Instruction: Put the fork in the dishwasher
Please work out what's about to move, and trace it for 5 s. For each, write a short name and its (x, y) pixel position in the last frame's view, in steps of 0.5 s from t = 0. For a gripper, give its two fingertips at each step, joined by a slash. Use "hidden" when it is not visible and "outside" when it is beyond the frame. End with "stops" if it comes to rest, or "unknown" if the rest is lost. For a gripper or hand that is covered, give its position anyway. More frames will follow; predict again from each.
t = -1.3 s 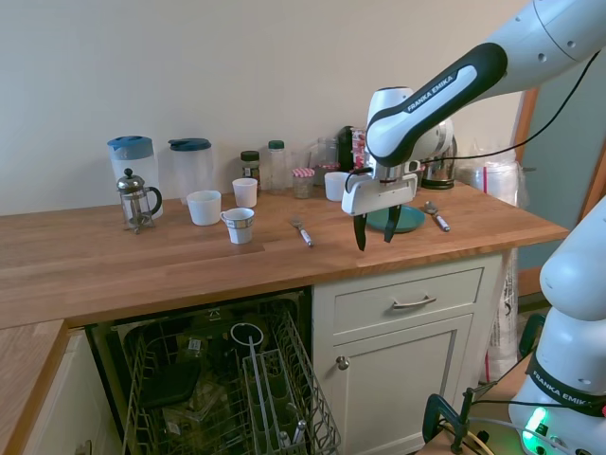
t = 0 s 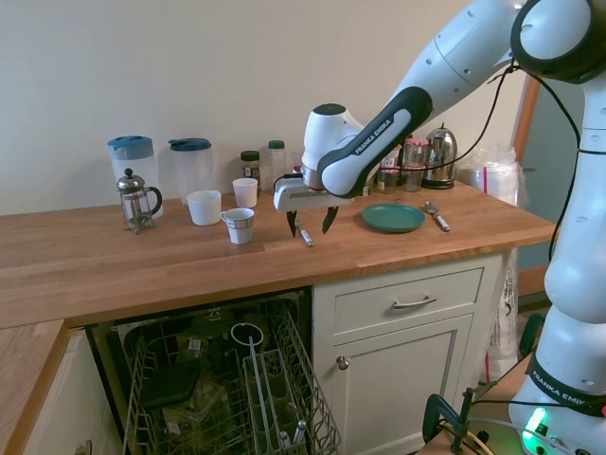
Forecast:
white-handled fork: (303, 232) (303, 232) (303, 232) (303, 232) (303, 232) (302, 230) (299, 220) (305, 205) (305, 225) (299, 263) (290, 295)
robot gripper: (294, 237)/(324, 233) (291, 238)/(321, 234) (292, 238)/(318, 236) (297, 238)/(314, 237) (302, 239)/(311, 238) (303, 236)/(309, 235) (297, 221)/(304, 220) (304, 202)/(310, 201) (303, 218)/(308, 218) (295, 256)/(301, 255) (285, 287)/(292, 285)

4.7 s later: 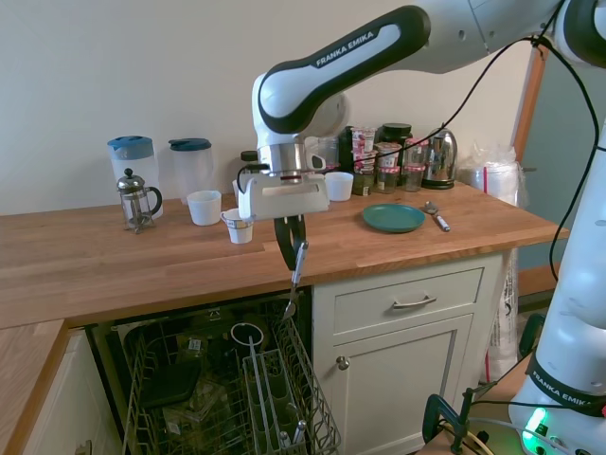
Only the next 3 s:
white-handled fork: (296, 278) (287, 304) (284, 325) (282, 344) (277, 355) (285, 366) (288, 372)
robot gripper: (292, 270)/(298, 268) (282, 296)/(288, 293) (277, 316)/(284, 314) (273, 336)/(281, 333) (268, 349)/(275, 345) (261, 353)/(271, 348) (256, 354)/(269, 346)

